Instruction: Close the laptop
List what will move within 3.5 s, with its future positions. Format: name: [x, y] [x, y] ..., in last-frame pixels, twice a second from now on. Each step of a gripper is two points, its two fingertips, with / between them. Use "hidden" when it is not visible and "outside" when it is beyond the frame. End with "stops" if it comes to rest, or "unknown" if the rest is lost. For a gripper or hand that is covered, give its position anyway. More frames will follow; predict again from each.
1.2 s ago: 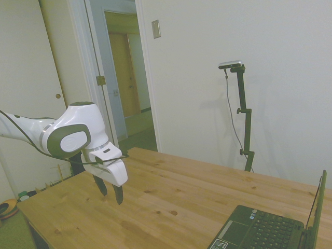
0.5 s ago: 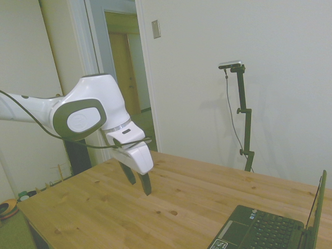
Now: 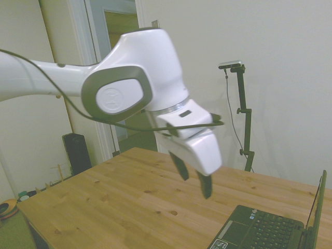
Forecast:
black laptop: [276, 228] [276, 228] [276, 228] [276, 228] [276, 228] [273, 228] [267, 227] [259, 222]
gripper: [212, 196]/[191, 179] [278, 180]/[247, 162] outside/[297, 178] outside/[323, 187] outside outside [313, 205]/[312, 204] [264, 207]/[264, 207]

